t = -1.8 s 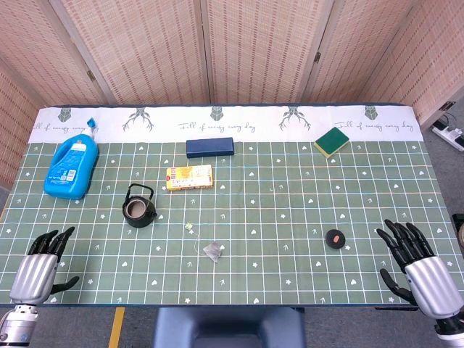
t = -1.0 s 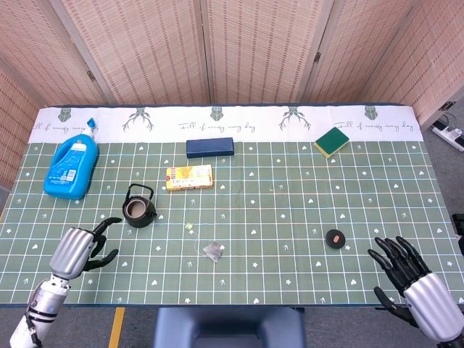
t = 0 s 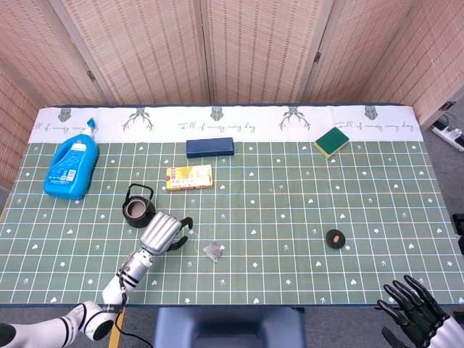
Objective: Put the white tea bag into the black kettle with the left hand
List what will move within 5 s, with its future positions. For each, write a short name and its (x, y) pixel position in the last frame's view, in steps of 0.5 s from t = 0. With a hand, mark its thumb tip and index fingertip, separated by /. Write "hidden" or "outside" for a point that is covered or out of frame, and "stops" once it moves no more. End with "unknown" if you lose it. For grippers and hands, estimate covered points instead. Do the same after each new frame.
white tea bag: (212, 250) (212, 250) (212, 250) (212, 250) (212, 250) (212, 250) (205, 241) (193, 225) (162, 199) (135, 188) (142, 194)
left robot hand: (186, 237)/(191, 228) (187, 234)/(190, 226) (188, 231)/(190, 224) (190, 229)/(191, 225) (189, 227)/(188, 224) (187, 223)/(186, 220) (179, 211)/(178, 209) (166, 195)/(166, 193) (140, 173)/(140, 170) (122, 171)/(122, 168) (119, 178)/(119, 175)
right robot hand: (384, 328)/(378, 301) (382, 330)/(375, 302) (380, 331)/(372, 304) (385, 333)/(378, 307) (385, 333)/(379, 307) (384, 333)/(377, 307) (383, 333)/(376, 307) (382, 331)/(375, 305) (380, 327)/(372, 300) (376, 327)/(367, 299) (374, 324)/(365, 297)

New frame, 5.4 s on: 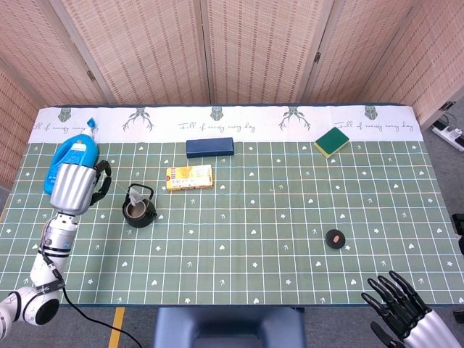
white tea bag: (136, 196) (128, 208) (135, 208) stops
left robot hand: (109, 178)/(109, 175) (118, 189)/(117, 186) (133, 208)/(133, 205) (133, 229)/(133, 226) (130, 241)/(130, 238) (130, 254)/(131, 239) (125, 263)/(131, 226) (121, 267)/(126, 229) (126, 261)/(132, 217) (135, 251)/(139, 209) (136, 248)/(139, 206)

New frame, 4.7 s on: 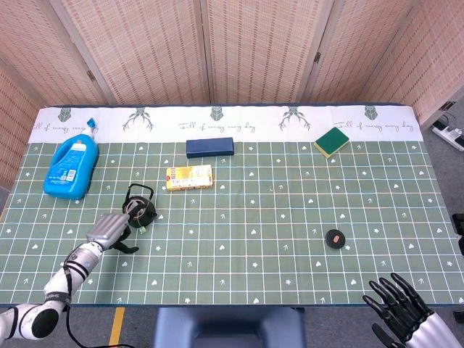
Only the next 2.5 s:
left robot hand: (138, 248)/(141, 206) (134, 247)/(138, 206) (135, 250)/(139, 210) (135, 243)/(138, 201) (98, 243)/(91, 192) (41, 281)/(21, 231)
right robot hand: (373, 324)/(363, 297) (373, 326)/(363, 297) (373, 325)/(362, 297) (373, 324)/(363, 297) (369, 315)/(357, 283) (370, 285)/(360, 246)

